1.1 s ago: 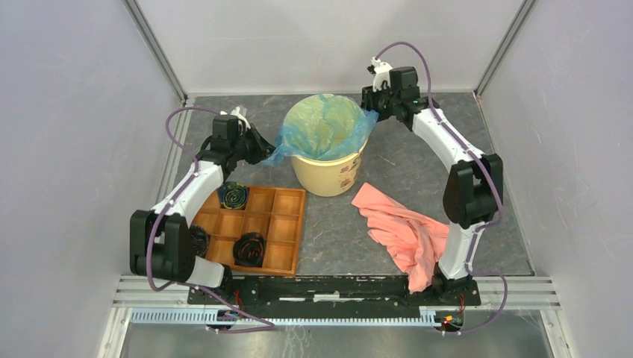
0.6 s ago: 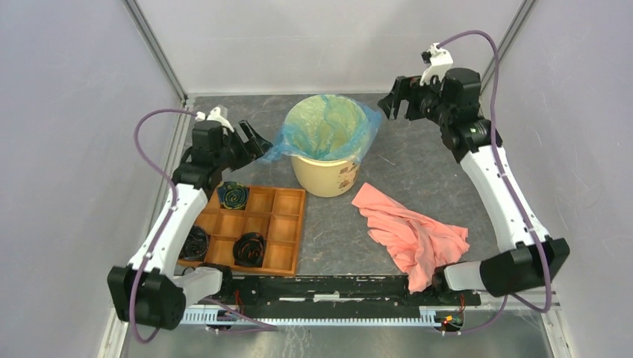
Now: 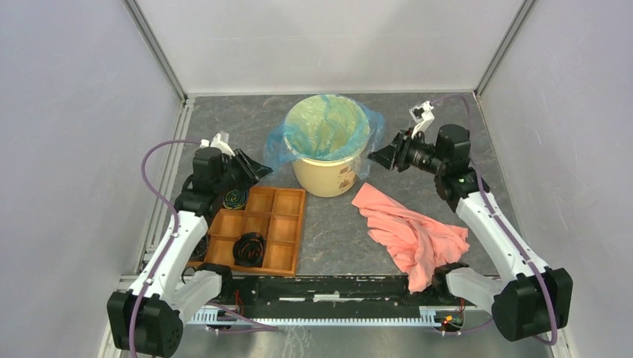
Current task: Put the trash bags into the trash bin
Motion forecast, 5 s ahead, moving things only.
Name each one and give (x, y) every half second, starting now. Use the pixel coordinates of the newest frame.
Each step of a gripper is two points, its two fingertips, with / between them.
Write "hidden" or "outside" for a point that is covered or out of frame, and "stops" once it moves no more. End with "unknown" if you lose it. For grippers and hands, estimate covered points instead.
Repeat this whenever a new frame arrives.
robot's left gripper: (266, 173)/(270, 169) (293, 180)/(293, 180) (315, 189)/(315, 189) (324, 192)/(324, 192) (321, 193)/(323, 191) (287, 207)/(303, 196) (256, 172)/(276, 161) (272, 167)/(280, 161) (300, 181)/(305, 177) stops
robot's right gripper: (369, 155)/(375, 153) (361, 167)/(361, 167) (347, 183)/(347, 183) (335, 189)/(335, 189) (330, 190)/(334, 190) (358, 185)/(376, 183) (355, 129)/(375, 120) (322, 118)/(323, 117) (302, 132)/(302, 132) (312, 133)/(324, 125) (318, 130)/(320, 128)

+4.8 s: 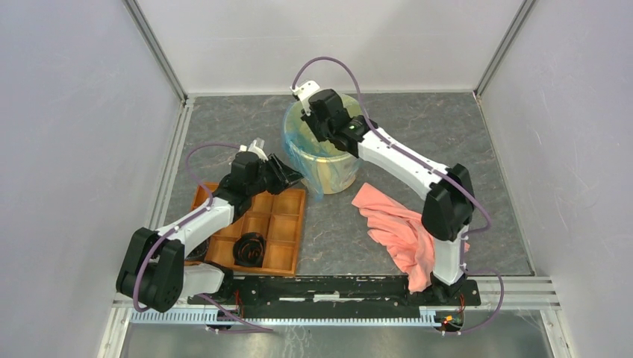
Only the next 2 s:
robot's right gripper: (318, 126)/(320, 124) (317, 123)/(322, 120) (317, 137)/(325, 130) (312, 154)/(320, 148) (309, 130)/(326, 118)

